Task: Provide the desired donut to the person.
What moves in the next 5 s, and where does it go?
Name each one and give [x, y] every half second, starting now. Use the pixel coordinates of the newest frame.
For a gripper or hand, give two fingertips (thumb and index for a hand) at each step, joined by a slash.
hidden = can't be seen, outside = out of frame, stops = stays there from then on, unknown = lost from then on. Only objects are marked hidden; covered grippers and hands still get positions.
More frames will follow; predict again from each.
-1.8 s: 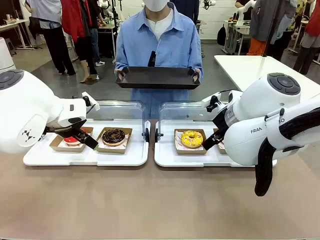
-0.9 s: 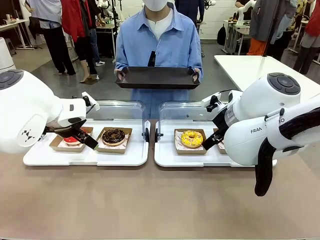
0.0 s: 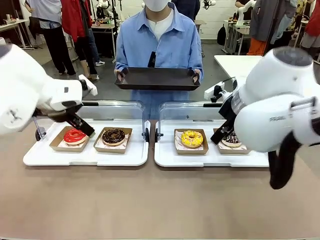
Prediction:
hand on the right: [195, 71]/[194, 82] [195, 71]/[194, 83] [195, 71]/[194, 83] [195, 71]/[194, 83] [195, 72]/[194, 83] [195, 72]/[194, 83] [194, 72]/[194, 82] [194, 71]/[194, 82] [195, 67]/[195, 71] [196, 66]/[196, 65] [196, 80]/[194, 88]
robot's left gripper: [92, 135]/[76, 123] [70, 119]/[53, 103] [64, 118]/[47, 101] [66, 118]/[55, 103] [37, 104]/[44, 95] [14, 92]/[26, 86] outside/[12, 81] outside/[5, 89] stops
robot's right gripper: [231, 128]/[215, 142] [252, 114]/[233, 132] [256, 111]/[236, 129] [253, 110]/[241, 128] [275, 109]/[283, 127] [291, 100]/[309, 122] [297, 104]/[314, 120] [303, 103]/[318, 117] stops

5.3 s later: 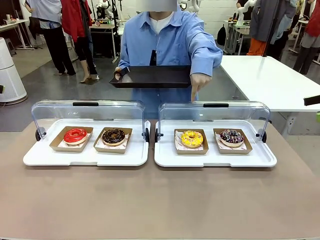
hand on the left: [121, 70]/[118, 79] [120, 69]/[118, 79] [117, 70]/[115, 80] [114, 72]/[113, 81] [114, 72]/[113, 81] [116, 71]/[115, 81] stops
hand on the right: [195, 89]/[193, 102] [193, 86]/[192, 101] [190, 83]/[190, 100] [187, 82]/[188, 100] [185, 81]/[186, 98] stops
robot's right gripper: [305, 103]/[316, 117] [305, 103]/[316, 117] [302, 103]/[313, 117] [249, 104]/[256, 114] [218, 128]/[220, 139] [211, 133]/[213, 144] [211, 133]/[214, 144] [209, 128]/[212, 142] [191, 136]/[194, 152] [184, 136]/[186, 152] [185, 136]/[187, 150]

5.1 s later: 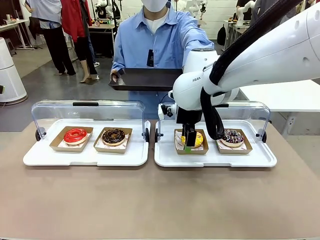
yellow donut in a cardboard box: [191, 141] [191, 141] [191, 141] [191, 141] [191, 141] [191, 141] [191, 141] [189, 142] [186, 139] [186, 115] [191, 96]
hand on the right: [185, 82]/[184, 97] [185, 82]/[184, 98] [185, 82]/[184, 98] [184, 81]/[184, 97] [184, 80]/[183, 96] [183, 80]/[183, 96] [184, 79]/[184, 95] [191, 75]/[190, 89] [198, 71]/[196, 82] [191, 73]/[190, 83] [192, 73]/[194, 83]
robot's right gripper: [185, 136]/[187, 150] [184, 136]/[186, 150] [182, 137]/[184, 152] [178, 139]/[181, 155] [180, 143]/[182, 158] [181, 149]/[182, 157] [180, 150]/[181, 156] [181, 152]/[181, 152] [175, 153]/[175, 153] [172, 125]/[172, 125] [177, 100]/[177, 100]

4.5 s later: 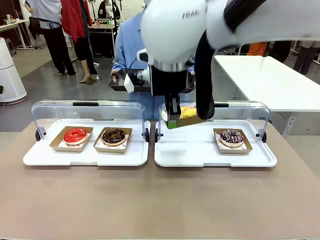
yellow donut in a cardboard box: [186, 115] [191, 96] [192, 88] [191, 88] [191, 88] [190, 86] [187, 79] [183, 69] [186, 77] [183, 85] [183, 88]
black serving tray: [151, 81] [152, 80] [151, 83] [149, 89] stops
hand on the left: [118, 72]/[115, 82] [116, 70]/[114, 80] [112, 72]/[110, 83] [106, 75]/[104, 90] [104, 77]/[102, 92] stops
hand on the right: [191, 73]/[190, 83] [192, 73]/[194, 83] [194, 75]/[196, 86] [197, 79]/[198, 93] [199, 80]/[199, 95] [200, 80]/[199, 94] stops
robot's right gripper: [172, 125]/[172, 125] [177, 100]/[177, 100] [176, 98]/[176, 99] [175, 98]/[175, 98] [175, 98]/[175, 98] [175, 98]/[175, 98] [174, 82]/[174, 83] [170, 74]/[170, 74] [172, 81]/[172, 81] [172, 87]/[171, 90] [173, 85]/[171, 92]

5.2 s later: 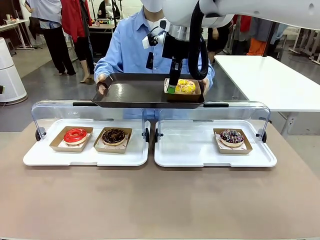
yellow donut in a cardboard box: [182, 89] [183, 89] [182, 89] [183, 83] [183, 81] [184, 81] [184, 81] [185, 81] stops
black serving tray: [149, 91] [150, 91] [149, 91] [151, 86] [154, 83] [157, 83] [159, 83] [160, 82] [160, 81] stops
hand on the left: [104, 79]/[102, 94] [105, 79]/[103, 94] [103, 79]/[102, 94] [107, 75]/[106, 89] [111, 73]/[111, 87] [117, 74]/[117, 86] [122, 74]/[122, 85] [123, 73]/[123, 84] [123, 72]/[123, 83] [120, 71]/[121, 84] [110, 62]/[112, 78]
hand on the right: [202, 80]/[200, 94] [203, 80]/[201, 94] [201, 80]/[200, 94] [200, 75]/[201, 89] [198, 73]/[200, 86] [196, 73]/[198, 85] [195, 73]/[197, 84] [195, 73]/[198, 83] [195, 73]/[199, 83] stops
robot's right gripper: [174, 81]/[171, 92] [175, 81]/[172, 92] [185, 85]/[185, 96] [230, 90]/[231, 105] [243, 97]/[242, 112] [241, 94]/[241, 110] [241, 92]/[246, 105] [278, 83]/[293, 98] [284, 98]/[299, 112] [284, 100]/[299, 114] [282, 109]/[293, 123]

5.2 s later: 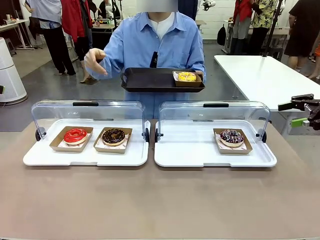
black serving tray: [163, 80] [163, 80] [163, 82] [160, 82] [158, 82] [157, 82] [156, 82] [158, 82] stops
hand on the left: [105, 55]/[106, 74] [107, 76]/[103, 92] [114, 87]/[111, 104] [113, 84]/[110, 103] [110, 83]/[108, 101] [108, 82]/[106, 100] [107, 81]/[105, 99] [109, 81]/[108, 98] stops
hand on the right: [196, 71]/[201, 80] [195, 71]/[201, 80] [195, 71]/[201, 81] [194, 73]/[198, 82] [192, 73]/[197, 82] [191, 73]/[196, 83] [190, 73]/[195, 83] [193, 73]/[197, 83] stops
robot's left gripper: outside/[4, 91] outside/[4, 91] outside/[4, 91] outside/[4, 91] outside/[5, 91] [7, 98]/[22, 80] [46, 124]/[63, 104] [87, 148]/[99, 128] [93, 150]/[102, 130] stops

